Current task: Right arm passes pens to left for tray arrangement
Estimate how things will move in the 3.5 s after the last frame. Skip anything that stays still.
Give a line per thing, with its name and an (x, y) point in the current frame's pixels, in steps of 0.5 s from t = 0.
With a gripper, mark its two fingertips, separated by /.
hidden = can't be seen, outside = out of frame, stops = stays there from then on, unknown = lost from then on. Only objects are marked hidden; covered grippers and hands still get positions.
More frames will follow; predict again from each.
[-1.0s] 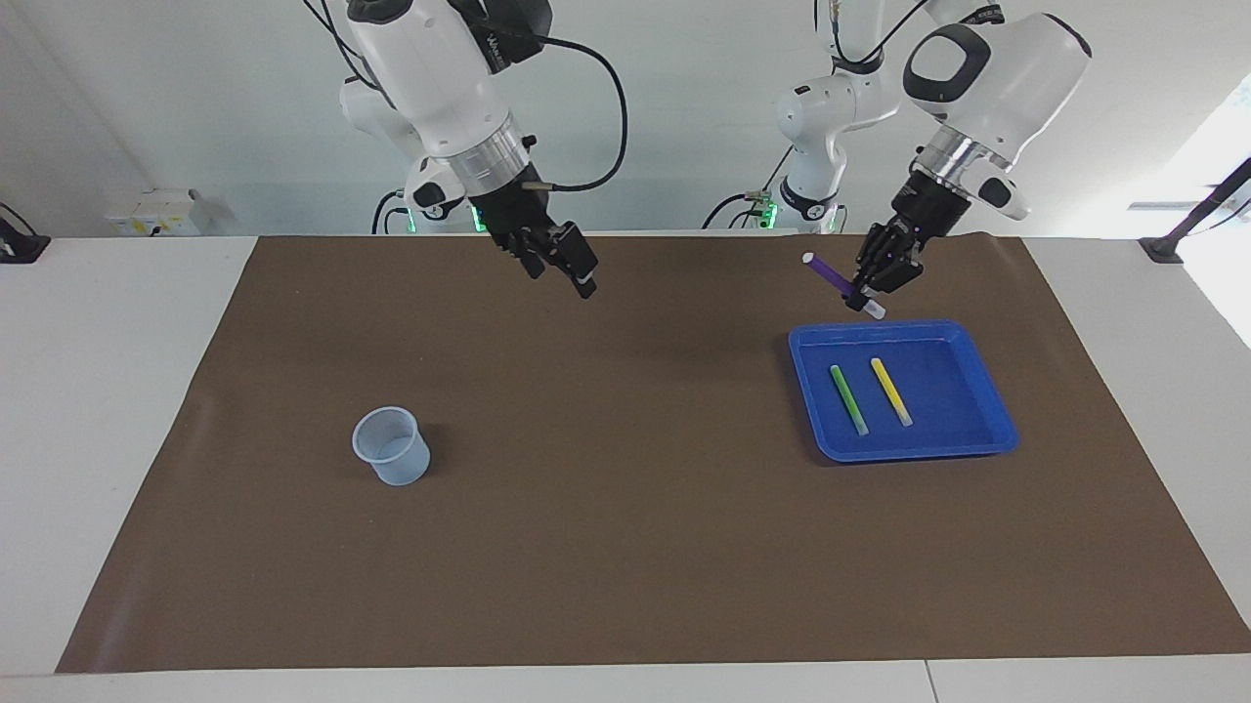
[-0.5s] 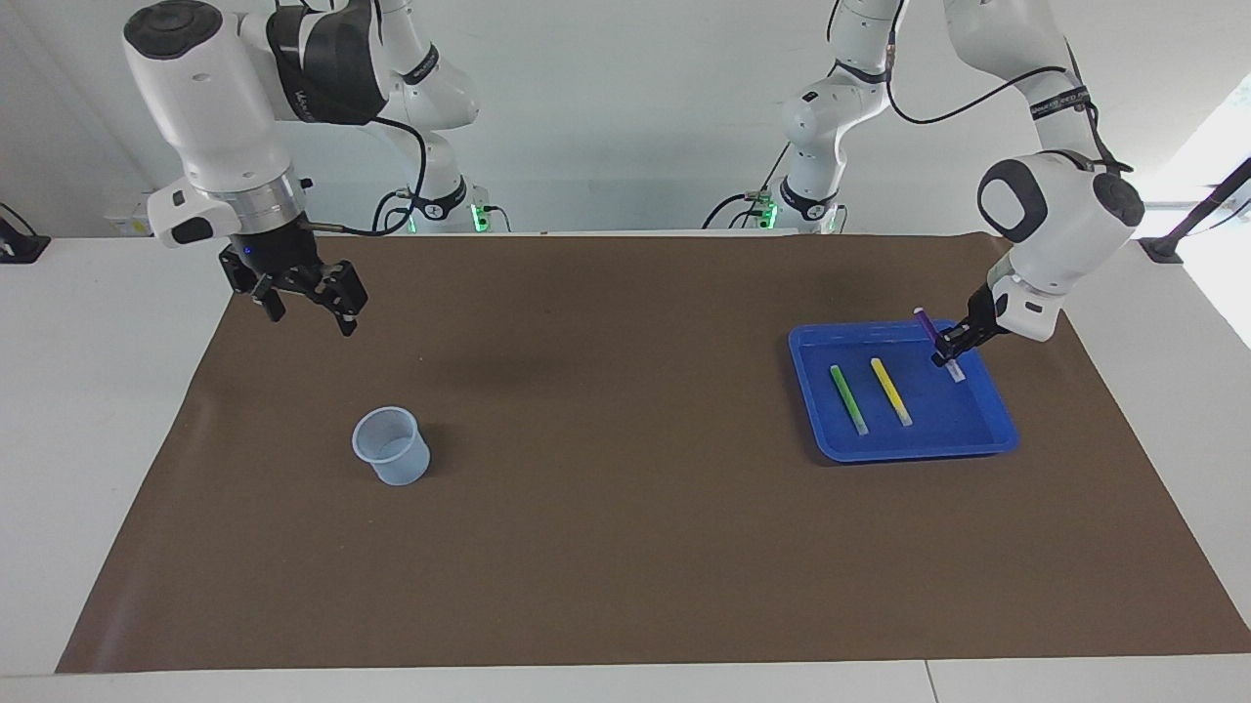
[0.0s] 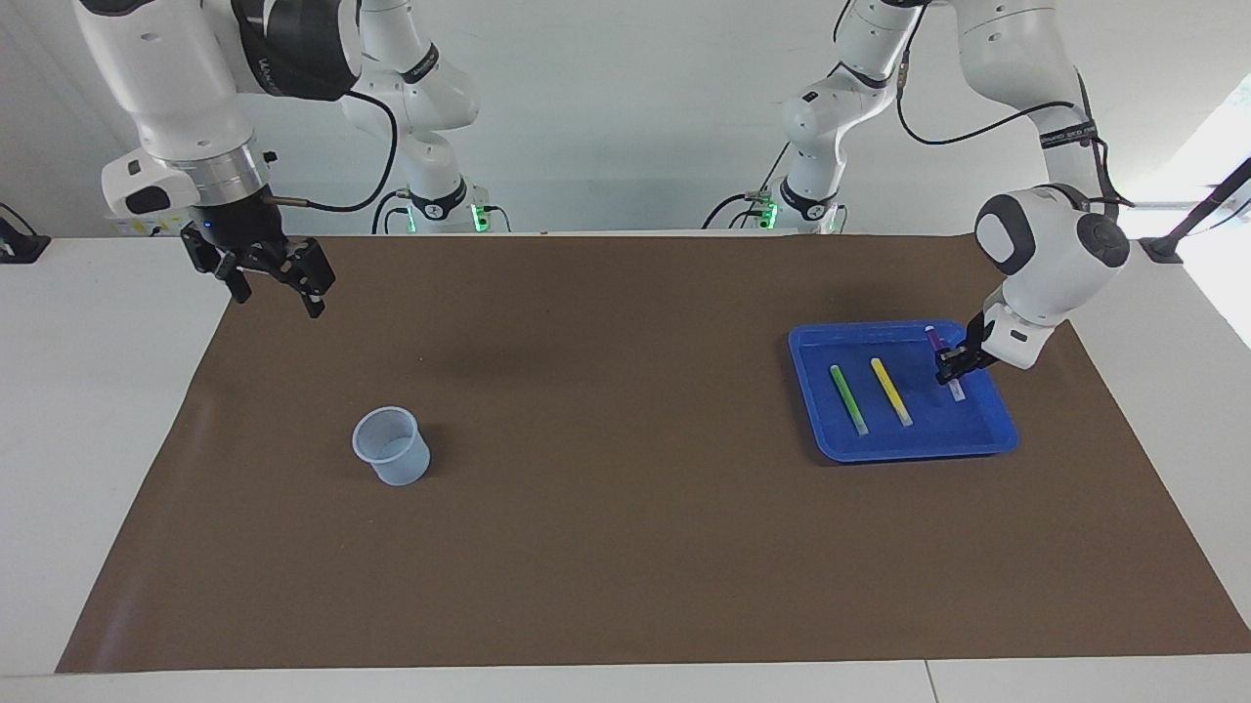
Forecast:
robot's left gripper: (945, 382)/(953, 380) (942, 384)/(957, 382) (936, 382)/(982, 376) (966, 355)/(1022, 351) (955, 267)/(1022, 261) (956, 247)/(1026, 240) (962, 257)/(1030, 249) (949, 260)/(1015, 255)
robot's right gripper: (244, 290)/(312, 304) (264, 276)/(334, 288) (267, 270)/(336, 281) (270, 264)/(340, 272) (270, 264)/(342, 270) (273, 264)/(345, 269) stops

